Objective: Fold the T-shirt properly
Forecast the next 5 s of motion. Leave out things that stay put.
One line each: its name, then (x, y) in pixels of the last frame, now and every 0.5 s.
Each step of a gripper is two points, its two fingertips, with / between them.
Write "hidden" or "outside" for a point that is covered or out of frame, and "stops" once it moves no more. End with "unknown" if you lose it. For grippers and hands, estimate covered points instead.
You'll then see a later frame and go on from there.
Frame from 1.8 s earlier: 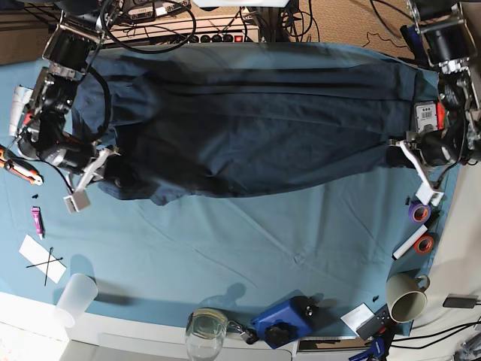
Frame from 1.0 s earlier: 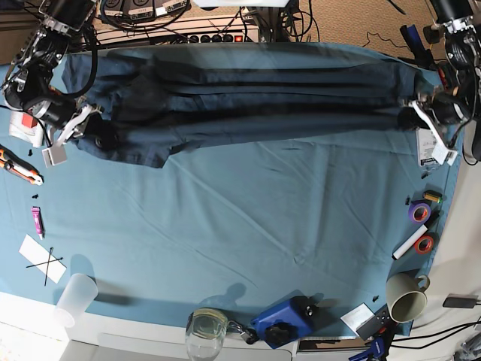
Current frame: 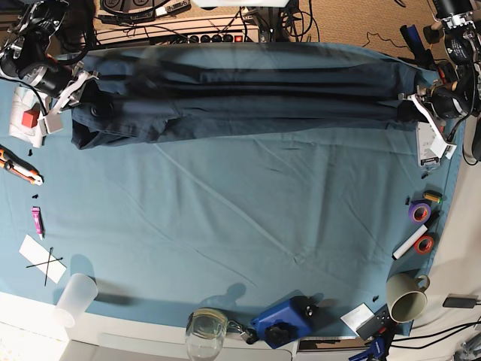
dark blue T-shirt: (237, 100) (237, 100) (237, 100) (237, 100) (237, 100) (237, 100) (237, 100) (229, 100) (206, 101) (192, 100) (188, 99)
robot's left gripper: (402, 120)/(401, 120) (410, 117)/(392, 113) (416, 99)/(394, 96) (413, 99)/(392, 96) (419, 111)/(399, 110) (406, 106)/(389, 108) (393, 103)/(391, 104) (383, 116)/(380, 115) (323, 119)/(320, 117) (243, 116)/(239, 114) (199, 121)/(195, 118)
robot's right gripper: (113, 105)/(113, 105) (114, 96)/(108, 98) stops

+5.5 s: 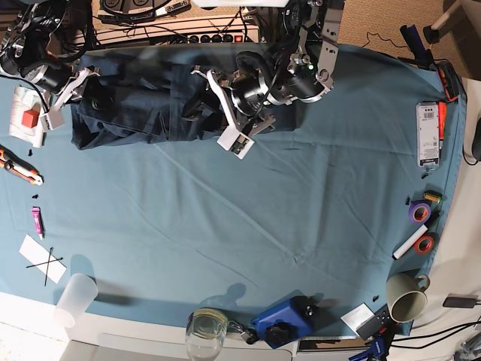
dark blue T-shirt: (184, 99) (184, 99) (184, 99) (184, 99) (184, 99) (184, 99) (187, 99) (184, 102) (154, 122) (141, 131) (154, 127)
robot's left gripper: (203, 129)/(185, 118) (238, 116)/(232, 113) (260, 88)/(259, 88) (262, 108)/(261, 107) (262, 108)/(261, 108) (261, 110)/(260, 110) (261, 112)/(259, 112) (260, 113)/(259, 112) (273, 114)/(272, 113) (321, 117)/(319, 117) (324, 102)/(323, 101)
robot's right gripper: (113, 98)/(107, 100) (113, 100)/(107, 102) (113, 100)/(107, 102) (96, 118)/(91, 119) (68, 111)/(52, 113) (85, 105)/(76, 102) (113, 105)/(105, 103) (120, 108)/(119, 108) (73, 155)/(72, 155) (69, 160)/(67, 160) (112, 160)/(109, 161)

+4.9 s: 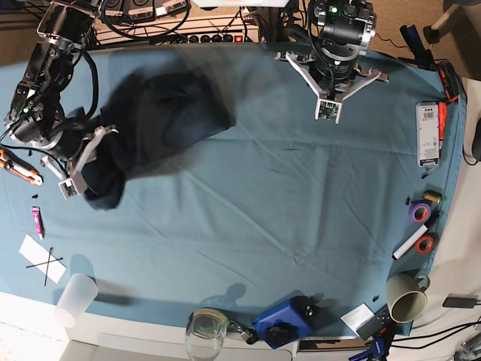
dark blue T-shirt: (151, 128) (165, 121) (168, 121) (168, 121) (169, 120) (167, 117) stops
robot's left gripper: (324, 102)/(323, 101) (327, 100)/(326, 99) (328, 101)/(327, 101) (328, 100)/(327, 100) (328, 101)/(327, 101) (328, 101)/(327, 101) (328, 105)/(327, 105) (327, 117)/(326, 117) (384, 125)/(383, 125) (398, 73)/(397, 73) (378, 30)/(377, 29)
robot's right gripper: (109, 157)/(107, 158) (157, 138)/(155, 140) (184, 131)/(176, 141) (188, 147)/(180, 157) (143, 142)/(143, 142) (184, 94)/(184, 95) (167, 150)/(167, 151) (173, 143)/(173, 143) (131, 160)/(131, 160) (144, 81)/(143, 81) (143, 2)/(143, 2)

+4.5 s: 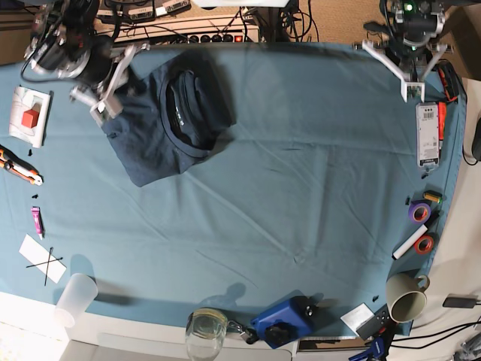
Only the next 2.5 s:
robot's left gripper: (398, 73)/(397, 73) (378, 30)/(377, 29) outside (337, 1)/(336, 1) (344, 6)/(343, 7) (345, 11)/(344, 11)
robot's right gripper: (144, 81)/(143, 81) (143, 2)/(143, 2) outside outside (182, 7)/(182, 7) (181, 15)/(181, 15)

